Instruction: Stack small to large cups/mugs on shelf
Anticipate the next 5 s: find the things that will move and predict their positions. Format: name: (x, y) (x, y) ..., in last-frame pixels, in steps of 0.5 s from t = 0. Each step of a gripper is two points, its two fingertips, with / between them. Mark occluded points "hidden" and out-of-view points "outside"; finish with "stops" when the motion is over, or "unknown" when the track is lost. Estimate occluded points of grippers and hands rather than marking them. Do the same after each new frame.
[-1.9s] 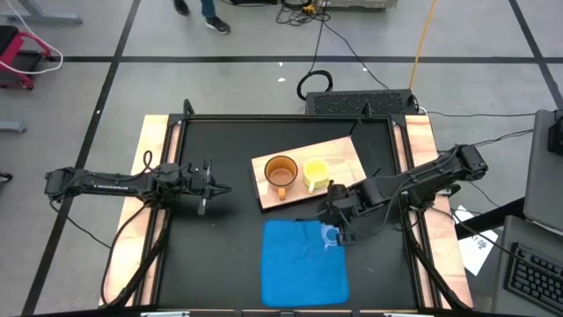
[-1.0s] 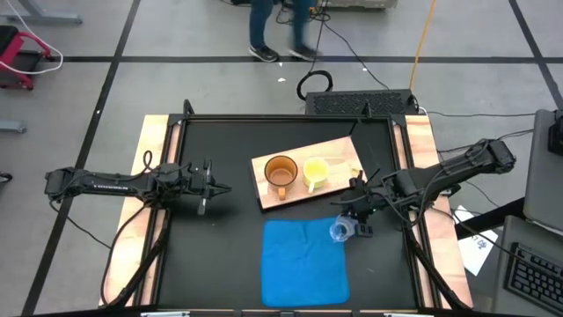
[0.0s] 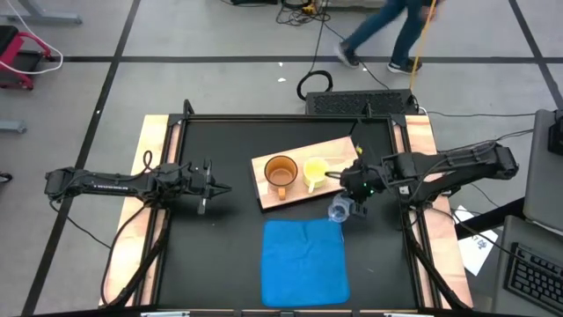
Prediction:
small clear plastic cup: (340, 209) (342, 192) (345, 174) stops
right gripper: (339, 199)/(343, 213) (341, 182)/(343, 196) (345, 165)/(345, 180) (344, 164)/(344, 179) (345, 164)/(345, 179) (346, 163)/(346, 180) (345, 162)/(346, 179) (342, 158)/(344, 176) (340, 155)/(342, 172) (339, 150)/(340, 163) (340, 151)/(339, 161)

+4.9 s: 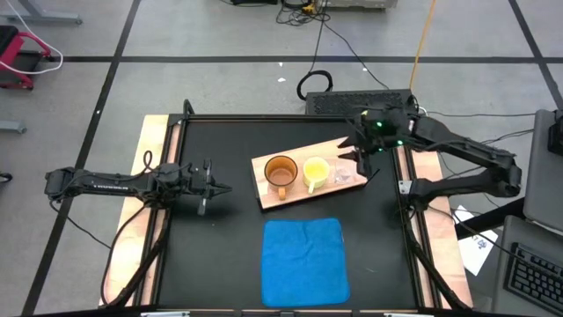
left gripper: (232, 188)/(232, 189) (232, 188)/(232, 190) (231, 194)/(231, 196) (227, 204)/(226, 206) (222, 210)/(221, 212) (218, 215)/(217, 217) (225, 212)/(224, 213) (229, 208)/(228, 210) (229, 206)/(228, 208) (231, 206)/(230, 208) (234, 206)/(233, 208)
right gripper: (338, 146)/(338, 157) (345, 169)/(344, 178) (341, 193)/(341, 206) (342, 209)/(346, 223) (341, 211)/(346, 226) (348, 215)/(353, 230) (350, 215)/(355, 230) (349, 213)/(355, 228) (348, 211)/(355, 226) (347, 211)/(353, 225) (345, 210)/(351, 223)

